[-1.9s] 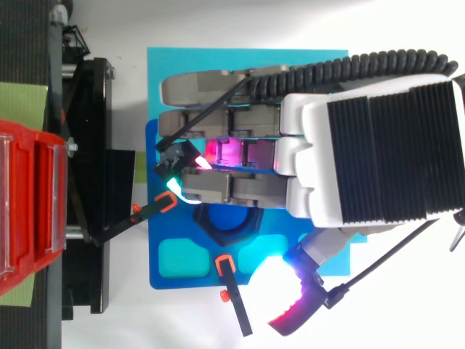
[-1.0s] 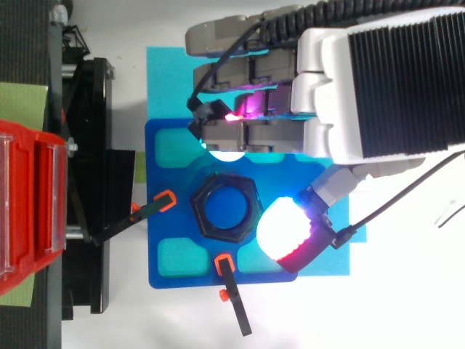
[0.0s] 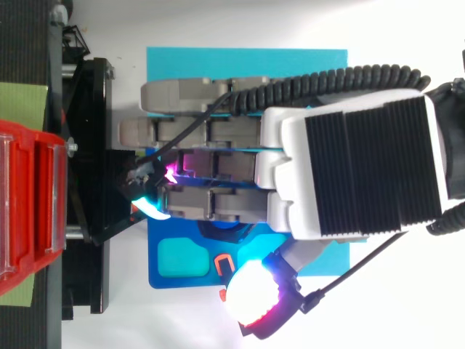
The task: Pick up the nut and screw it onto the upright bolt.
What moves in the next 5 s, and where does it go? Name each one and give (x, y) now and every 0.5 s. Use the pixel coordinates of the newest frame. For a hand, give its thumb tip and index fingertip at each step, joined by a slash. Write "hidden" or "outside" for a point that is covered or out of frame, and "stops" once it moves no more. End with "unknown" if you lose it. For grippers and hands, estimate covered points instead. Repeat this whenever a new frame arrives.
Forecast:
five-fingered robot hand: (244, 305)/(154, 204) (250, 310)/(168, 213) (255, 302)/(177, 207) (259, 287)/(185, 193) (264, 268)/(204, 176) (272, 238)/(235, 152) (269, 244)/(197, 142) (259, 279)/(184, 176) (255, 297)/(177, 194) (260, 280)/(191, 181) (264, 257)/(203, 159)

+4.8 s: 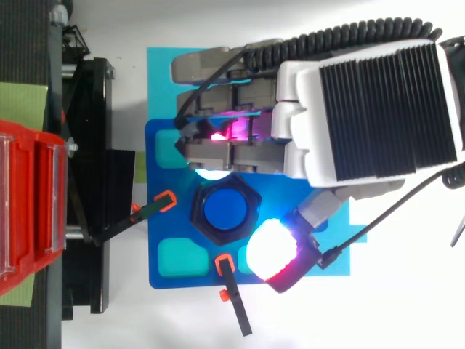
five-fingered robot hand: (263, 261)/(209, 165) (266, 252)/(194, 150) (269, 243)/(179, 135) (251, 260)/(177, 156) (251, 298)/(175, 193) (255, 293)/(178, 191) (261, 278)/(185, 181) (271, 244)/(230, 159) (271, 238)/(211, 137) (254, 259)/(193, 153) (243, 285)/(182, 178)

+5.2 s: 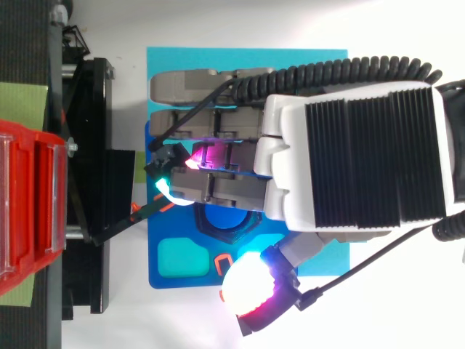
five-fingered robot hand: (240, 297)/(179, 190) (244, 293)/(184, 188) (252, 270)/(203, 172) (261, 249)/(228, 158) (254, 256)/(185, 148) (239, 302)/(164, 195) (240, 315)/(168, 210) (243, 304)/(176, 203) (247, 284)/(189, 186) (253, 265)/(193, 164) (258, 253)/(182, 146)

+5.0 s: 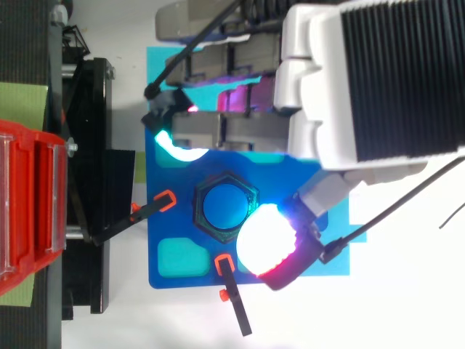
five-fingered robot hand: (258, 253)/(182, 146) (237, 318)/(158, 215) (247, 310)/(171, 212) (256, 281)/(193, 186) (264, 252)/(214, 161) (263, 250)/(192, 149) (253, 284)/(172, 183) (246, 306)/(165, 208) (248, 292)/(175, 196) (254, 271)/(190, 177) (261, 243)/(209, 149)

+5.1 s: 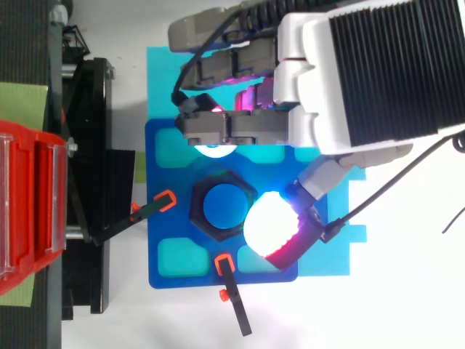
five-fingered robot hand: (263, 237)/(213, 143) (252, 273)/(169, 174) (240, 313)/(143, 215) (243, 309)/(150, 214) (248, 301)/(162, 209) (249, 286)/(177, 194) (256, 260)/(200, 171) (252, 271)/(182, 180) (247, 283)/(163, 189) (246, 290)/(162, 196) (248, 293)/(170, 201)

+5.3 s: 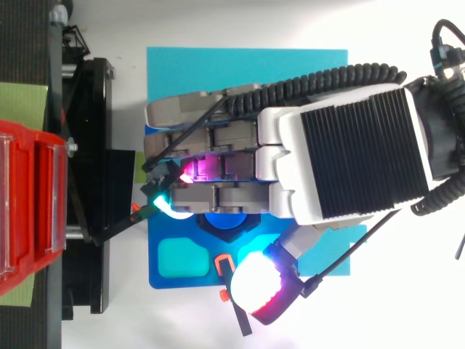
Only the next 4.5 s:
five-fingered robot hand: (248, 294)/(176, 204) (249, 285)/(183, 195) (250, 278)/(190, 187) (250, 284)/(186, 190) (247, 304)/(164, 206) (246, 317)/(150, 218) (249, 315)/(152, 219) (254, 304)/(161, 210) (259, 288)/(174, 198) (263, 273)/(188, 186)

